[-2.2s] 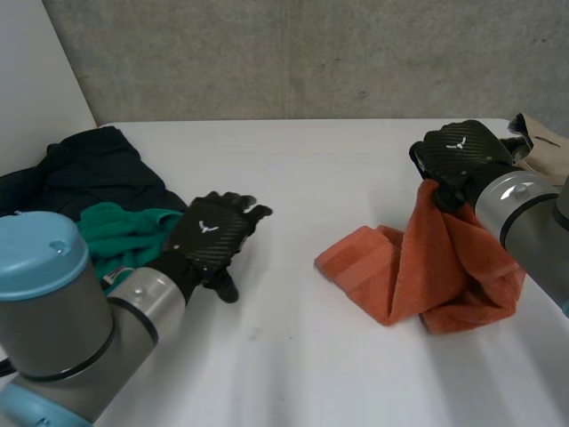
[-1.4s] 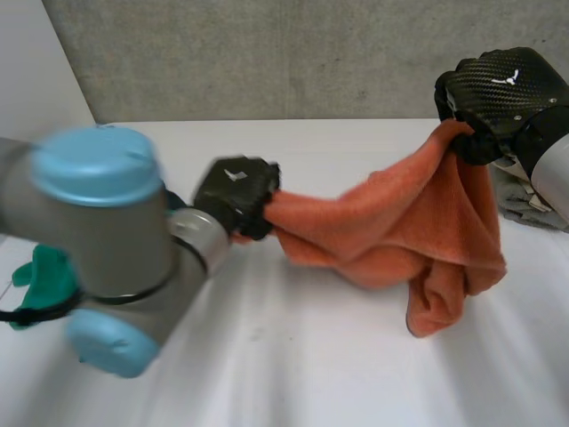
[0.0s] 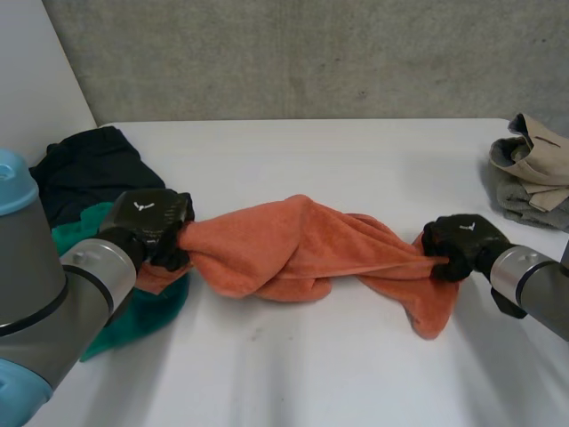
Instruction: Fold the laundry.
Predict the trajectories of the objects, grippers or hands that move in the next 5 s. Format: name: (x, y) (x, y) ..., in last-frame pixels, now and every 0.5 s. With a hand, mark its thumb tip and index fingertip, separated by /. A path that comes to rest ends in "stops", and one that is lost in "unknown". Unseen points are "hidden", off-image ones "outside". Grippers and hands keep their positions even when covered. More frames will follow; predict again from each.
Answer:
orange towel: (309, 255) (298, 227) (323, 170) (331, 216) (330, 222) (329, 227) (327, 227) (327, 227) (329, 226) (335, 217) (334, 219)
green cloth: (111, 270) (111, 270) (111, 270) (111, 270) (111, 271) (99, 256) (36, 182) (48, 205) stops
left robot hand: (182, 262)/(188, 230) (145, 215)/(150, 182) (170, 130)/(170, 103) (207, 238)/(213, 206) (172, 261)/(186, 212) (122, 256)/(139, 200) (18, 142)/(14, 116) (119, 234)/(128, 173) (201, 294)/(221, 246) (185, 243)/(199, 204) (166, 198)/(172, 170)
right robot hand: (437, 272)/(429, 252) (527, 176)/(509, 157) (492, 99)/(486, 75) (459, 219)/(447, 197) (470, 234)/(459, 214) (478, 246)/(468, 227) (475, 246)/(465, 227) (473, 243)/(464, 224) (473, 242)/(464, 224) (498, 214)/(486, 196) (514, 176)/(499, 157)

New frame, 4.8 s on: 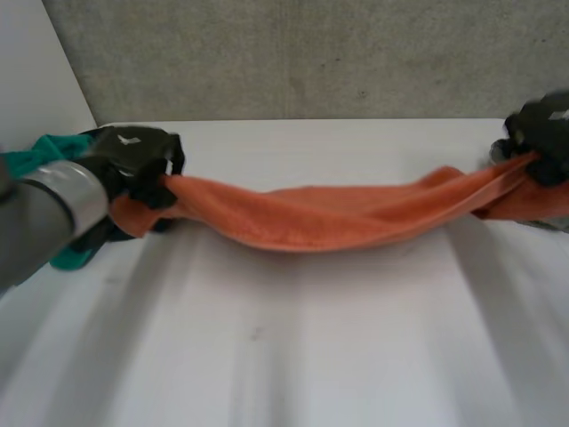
orange towel: (342, 207) (322, 237) (310, 229) (299, 222) (294, 216) (301, 212) (307, 208) (307, 208) (308, 209) (311, 209) (313, 214)
left robot hand: (171, 199)/(178, 171) (158, 196)/(163, 169) (154, 231)/(162, 201) (149, 265)/(161, 233) (146, 279)/(161, 242) (143, 259)/(162, 217) (142, 241)/(164, 195) (150, 232)/(170, 186) (166, 223)/(182, 181) (179, 215)/(191, 184) (157, 205)/(168, 185)
right robot hand: (531, 170)/(516, 151) (490, 184)/(473, 165) (473, 207)/(458, 188) (456, 229)/(444, 211) (444, 246)/(433, 228) (441, 255)/(430, 236) (439, 262)/(427, 243) (439, 262)/(428, 244) (439, 264)/(427, 245) (438, 266)/(426, 246) (464, 257)/(451, 239)

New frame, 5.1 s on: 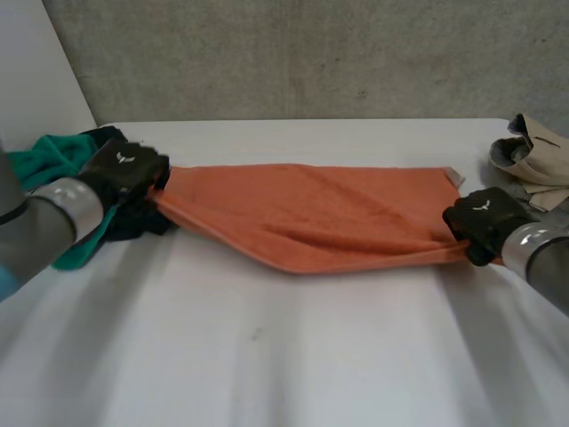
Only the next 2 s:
orange towel: (313, 215) (322, 276) (267, 36) (283, 105) (300, 173)
left robot hand: (151, 203)/(162, 184) (132, 321)/(145, 299) outside outside (132, 224)/(140, 208)
right robot hand: (470, 254)/(457, 237) (529, 283)/(510, 270) outside outside (469, 250)/(465, 231)

